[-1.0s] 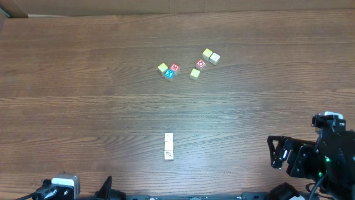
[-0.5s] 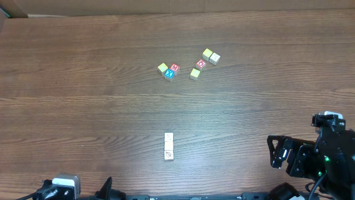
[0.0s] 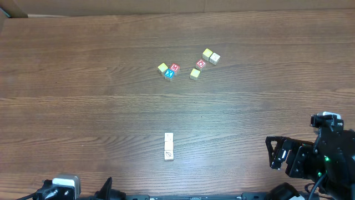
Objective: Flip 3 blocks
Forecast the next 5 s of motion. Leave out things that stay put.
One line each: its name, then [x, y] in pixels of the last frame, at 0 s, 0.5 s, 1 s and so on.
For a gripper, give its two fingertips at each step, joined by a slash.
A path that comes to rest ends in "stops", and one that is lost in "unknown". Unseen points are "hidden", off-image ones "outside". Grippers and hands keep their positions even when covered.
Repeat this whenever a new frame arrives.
robot's left gripper: [68, 174]/[108, 177] [68, 174]/[108, 177] [69, 175]/[108, 178] [69, 175]/[108, 178] [69, 175]/[108, 178] [69, 175]/[108, 178] [69, 175]/[108, 178] [69, 175]/[108, 178] [64, 136]/[105, 136] [87, 120]/[121, 120] [97, 111]/[127, 111]
robot's right gripper: [267, 140]/[302, 145] [263, 128]/[297, 133] [256, 112]/[281, 109] [255, 111]/[277, 111] [265, 111]/[293, 113] stops

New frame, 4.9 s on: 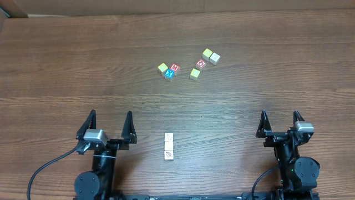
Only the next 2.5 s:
robot's left gripper: [95, 111]/[126, 111] [101, 118]/[129, 117] stops

